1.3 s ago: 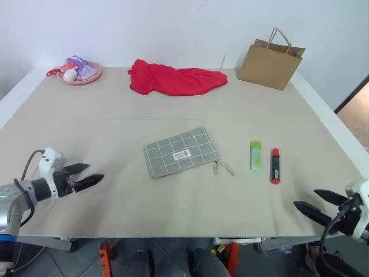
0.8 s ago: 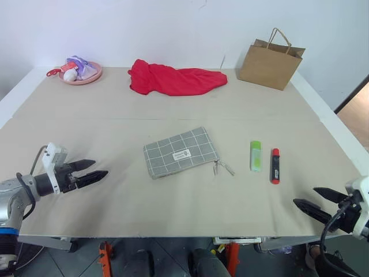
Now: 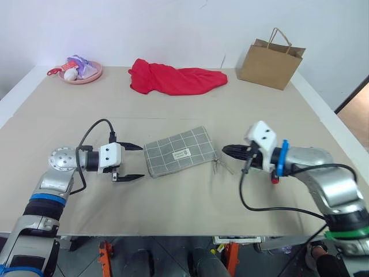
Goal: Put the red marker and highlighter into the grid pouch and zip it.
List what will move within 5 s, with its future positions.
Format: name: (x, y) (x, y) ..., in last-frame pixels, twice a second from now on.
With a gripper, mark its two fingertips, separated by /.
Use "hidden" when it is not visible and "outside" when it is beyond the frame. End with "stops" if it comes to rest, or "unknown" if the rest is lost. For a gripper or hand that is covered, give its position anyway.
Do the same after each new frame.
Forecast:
grey grid zipper pouch: (181, 152) (181, 152) (180, 152) (180, 152) (179, 152) (182, 151) (187, 136) stops
left gripper: (144, 149)/(145, 175) (154, 148)/(154, 174) (164, 148)/(163, 174) (172, 148)/(171, 173) (172, 163)/(170, 168) (176, 161)/(175, 166) (178, 141)/(182, 145) stops
right gripper: (225, 147)/(221, 150) (219, 149)/(216, 152) (213, 152)/(210, 155) (208, 154)/(206, 156) (208, 154)/(205, 156) (213, 134)/(203, 145) (230, 116)/(213, 129) (234, 122)/(217, 135) (228, 127)/(217, 134) (221, 130)/(217, 133) (205, 138)/(201, 141)

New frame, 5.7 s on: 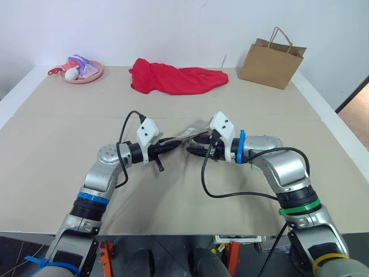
grey grid zipper pouch: (187, 134) (199, 138) (199, 137) (199, 137) (199, 136) (199, 136) (200, 136) (201, 136) (203, 139) (203, 140) (202, 143)
red and black marker: hidden (276, 164) (276, 164) (275, 164) (272, 162) (274, 143) (265, 124) (246, 141) (243, 143) (242, 144) (239, 146)
left gripper: (178, 137)/(182, 141) (181, 139)/(186, 144) (180, 138)/(186, 143) (181, 138)/(186, 142) (181, 137)/(187, 141) (181, 137)/(187, 141) (182, 137)/(188, 142) (183, 138)/(188, 143) (184, 142)/(190, 147) stops
right gripper: (192, 138)/(186, 149) (251, 132)/(238, 145) (292, 158)/(272, 160) (288, 160)/(269, 161) (277, 162)/(261, 163) (275, 143)/(267, 147) (267, 122)/(261, 129) (249, 138)/(246, 147) (248, 140)/(244, 149) (247, 141)/(243, 150) (243, 143)/(240, 151)

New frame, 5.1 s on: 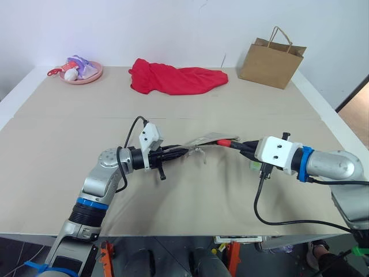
grey grid zipper pouch: (202, 143) (197, 136) (191, 127) (192, 147) (197, 146) (201, 144) (202, 143) (202, 142) (203, 141) (204, 142) (205, 143)
red and black marker: (238, 146) hidden hidden (202, 152) (208, 149) (212, 144) (219, 139) stops
green highlighter: (255, 155) (255, 155) (255, 155) (255, 155) (255, 155) (255, 155) (255, 155) (256, 155) (257, 155) (258, 149) (260, 118)
left gripper: (183, 145)/(189, 150) (183, 146)/(188, 151) (183, 147)/(187, 151) (183, 150)/(187, 155) (184, 148)/(189, 153) (184, 144)/(190, 149) (183, 138)/(190, 143) (182, 137)/(190, 141) (182, 137)/(190, 141) (184, 139)/(191, 143) (185, 139)/(192, 144)
right gripper: (242, 143)/(239, 152) (222, 143)/(219, 151) (196, 143)/(193, 149) (199, 147)/(196, 153) (206, 142)/(203, 152) (209, 135)/(207, 150) (237, 115)/(230, 132) (263, 136)/(249, 141) (261, 151)/(246, 153) (263, 150)/(244, 152) (264, 118)/(250, 126)

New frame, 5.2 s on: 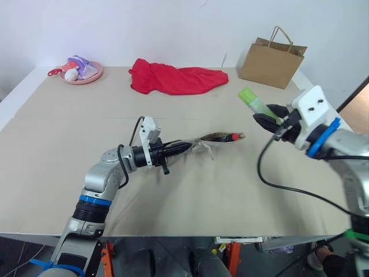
grey grid zipper pouch: (205, 144) (205, 143) (203, 143) (201, 142) (202, 144) (196, 142) (193, 149) (198, 152) (205, 147) (208, 151) (210, 151)
red and black marker: (219, 139) (219, 138) (216, 137) (213, 137) (215, 139) hidden hidden hidden (212, 144) (214, 148) (216, 149)
green highlighter: (261, 106) (251, 128) (239, 141) (236, 140) (238, 141) (223, 147) hidden hidden (207, 146) (209, 149) (211, 151)
left gripper: (185, 140)/(193, 144) (185, 140)/(193, 144) (184, 140)/(192, 145) (183, 141)/(190, 146) (183, 142)/(190, 146) (188, 148)/(193, 153) (191, 154)/(196, 160) (191, 152)/(197, 158) (191, 147)/(197, 152) (193, 151)/(199, 156) (193, 152)/(200, 157)
right gripper: (265, 105)/(253, 115) (254, 124)/(248, 137) (242, 135)/(239, 149) (238, 134)/(235, 147) (240, 136)/(237, 149) (219, 142)/(216, 154) (199, 150)/(197, 162) (215, 135)/(210, 154) (234, 122)/(228, 148) (218, 152)/(207, 168) (219, 157)/(211, 167)

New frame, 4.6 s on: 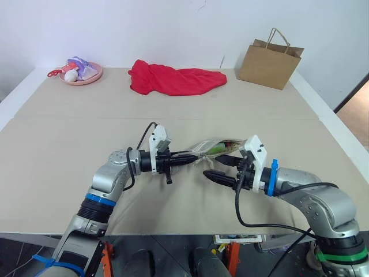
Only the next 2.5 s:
grey grid zipper pouch: (209, 151) (210, 151) (212, 150) (213, 151) (224, 167) (212, 169)
left gripper: (193, 152)/(199, 157) (193, 152)/(200, 158) (194, 152)/(200, 158) (193, 152)/(199, 158) (204, 160)/(207, 166) (186, 148)/(191, 166)
right gripper: (214, 158)/(202, 172) (220, 157)/(213, 165) (240, 154)/(237, 156) (257, 151)/(249, 160) (282, 155)/(269, 167) (287, 159)/(273, 170)

